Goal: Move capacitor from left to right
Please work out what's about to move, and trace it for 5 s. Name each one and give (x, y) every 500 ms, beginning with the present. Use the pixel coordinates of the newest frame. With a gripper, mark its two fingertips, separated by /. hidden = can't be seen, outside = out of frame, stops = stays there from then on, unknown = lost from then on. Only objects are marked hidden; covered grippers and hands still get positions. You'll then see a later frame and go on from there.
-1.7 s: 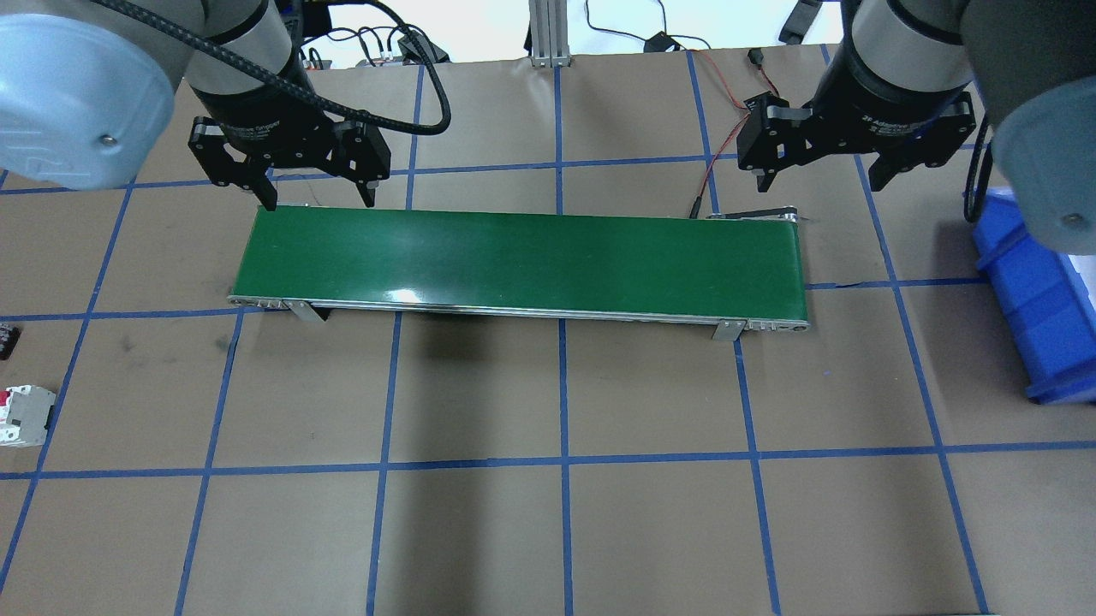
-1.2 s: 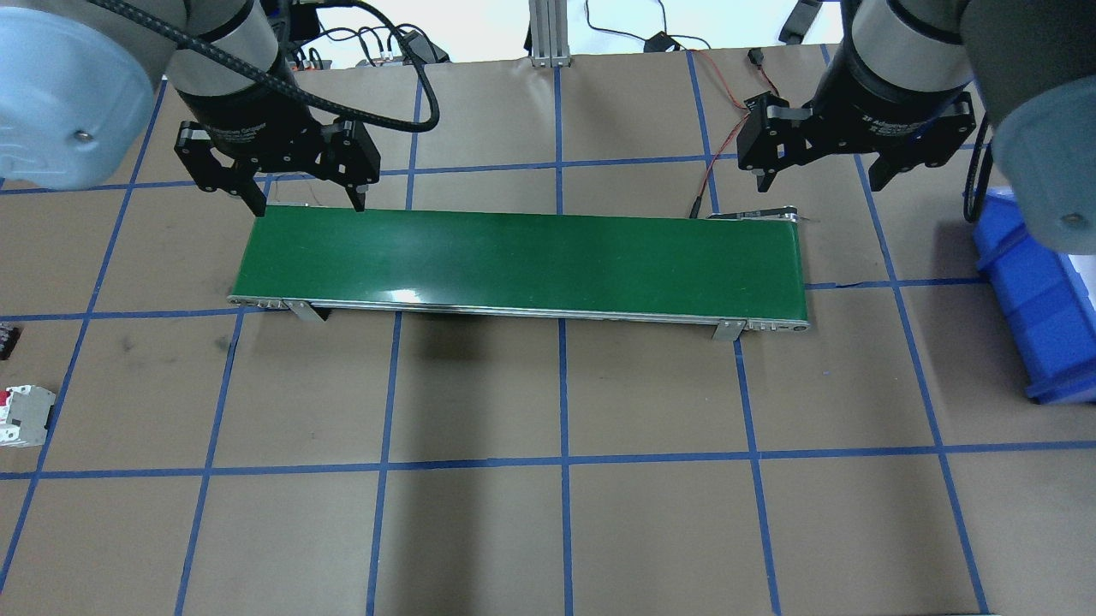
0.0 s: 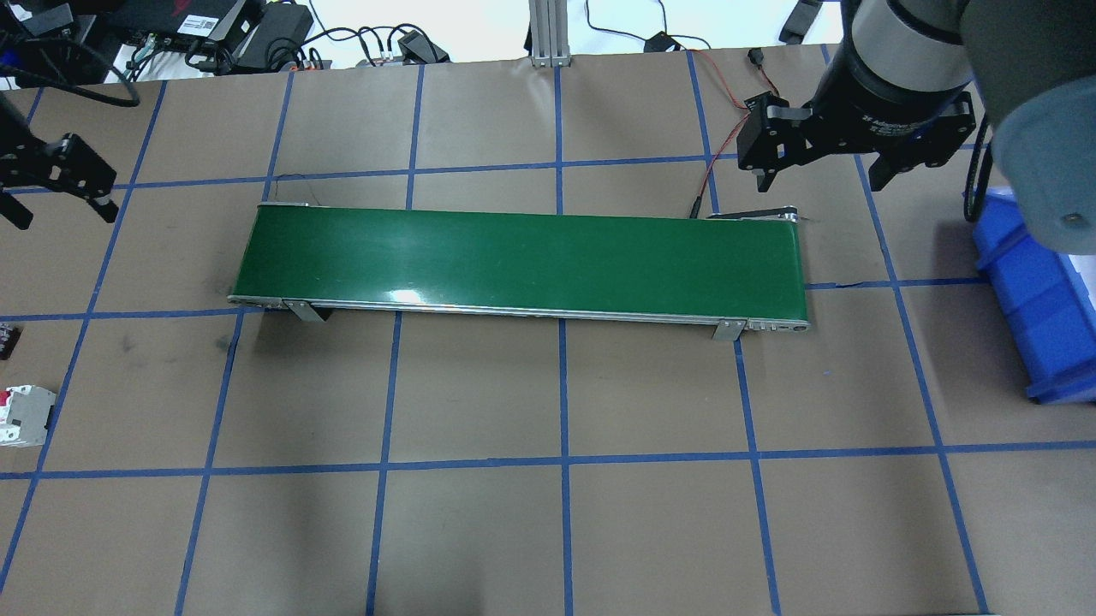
black cylindrical capacitor: (5, 341) (5, 341) (5, 341) (5, 341) (5, 341) (5, 341) (4, 331) (1, 305) (62, 272) (164, 242) (244, 229)
robot's left gripper: (31, 224)/(111, 217) outside/(16, 267) outside outside/(8, 321) outside/(7, 336) outside/(19, 341) outside/(8, 341) outside (42, 266)/(64, 266) (165, 233)/(186, 234) (249, 221)/(270, 222)

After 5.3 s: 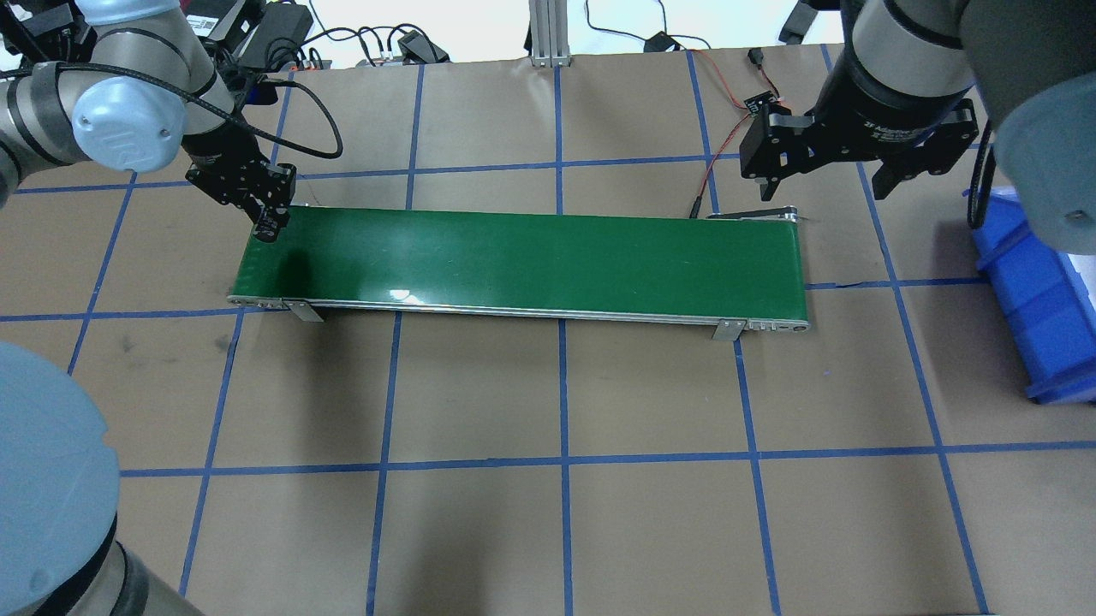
black cylindrical capacitor: (269, 226) (287, 228) (312, 236) (343, 249) (372, 254) (401, 253) (429, 253) (456, 253) (485, 254) (515, 255) (543, 255)
robot's left gripper: (262, 221)/(284, 222) (284, 219)/(305, 220) (295, 239)/(318, 239) (298, 236)/(357, 234) (284, 223)/(357, 219) (283, 206)/(369, 204) (276, 173)/(362, 175) (291, 173)/(375, 173) (300, 187)/(384, 185) stops
robot's right gripper: (766, 194)/(869, 194) (767, 194)/(869, 194) (766, 194)/(869, 194) (766, 194)/(869, 194) (765, 190)/(867, 188) (750, 213)/(841, 204) (718, 249)/(794, 242) (668, 234)/(735, 234) (682, 233)/(744, 237) (689, 213)/(750, 218) (685, 221)/(745, 225)

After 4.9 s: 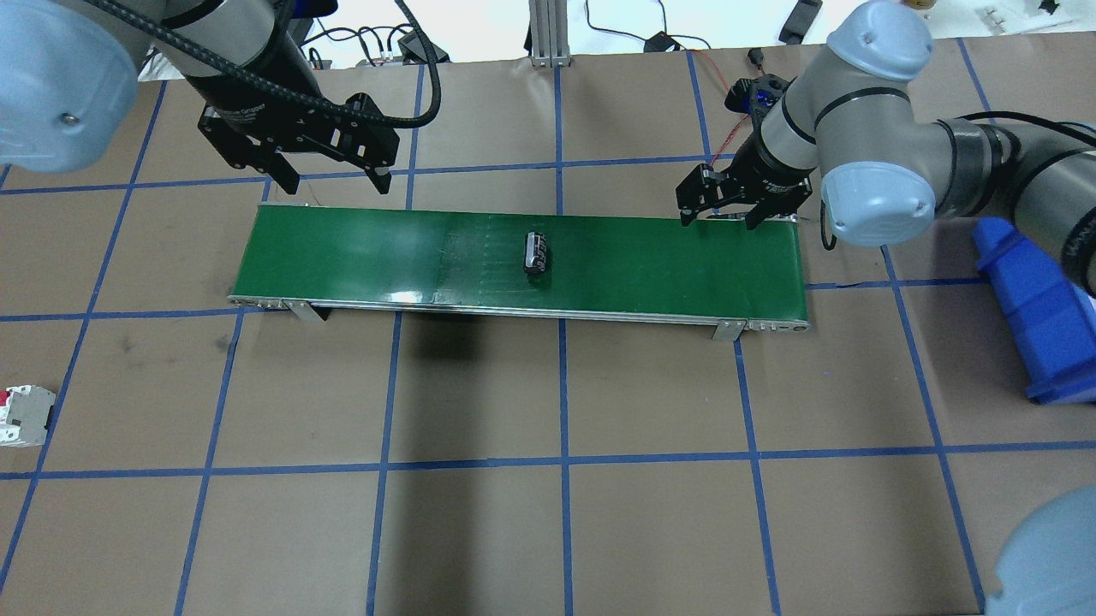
black cylindrical capacitor: (538, 255) (566, 255) (592, 255) (620, 257) (650, 257) (679, 257) (709, 248) (738, 239) hidden hidden hidden
robot's right gripper: (687, 218)/(747, 223) (685, 228)/(743, 232) (685, 235)/(744, 240) (674, 235)/(734, 245) (648, 242)/(709, 255) (658, 250)/(718, 260) (681, 259)/(716, 263) (721, 243)/(744, 242) (834, 203)/(859, 201) (1001, 200)/(1026, 190) outside

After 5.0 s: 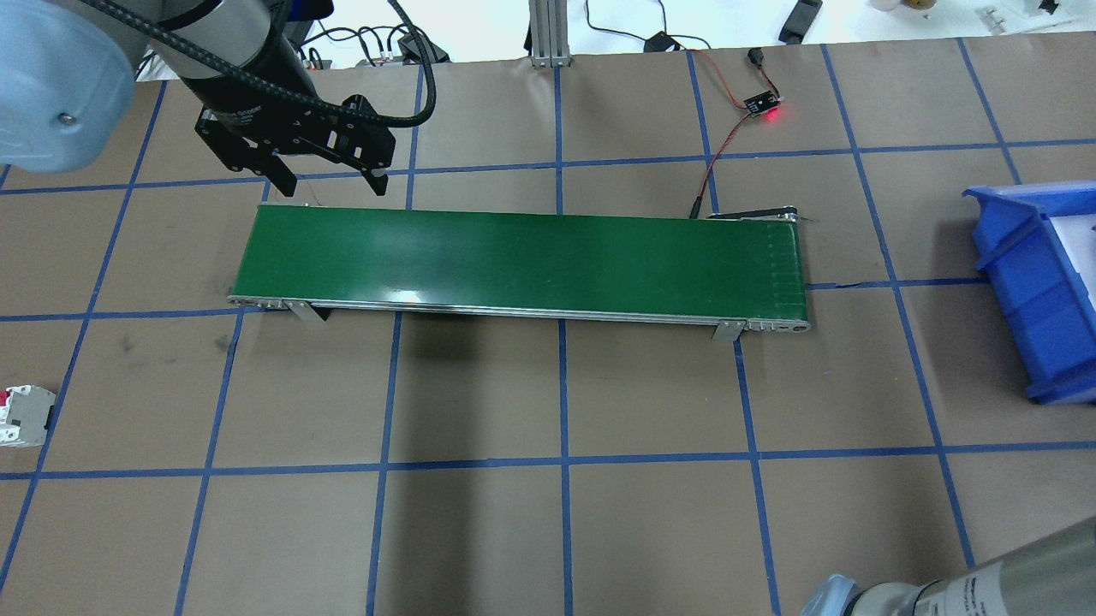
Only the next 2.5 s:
robot's right gripper: outside (1089, 274)/outside outside (1039, 219)/outside (920, 196)/(1006, 171) (775, 208)/(870, 188)

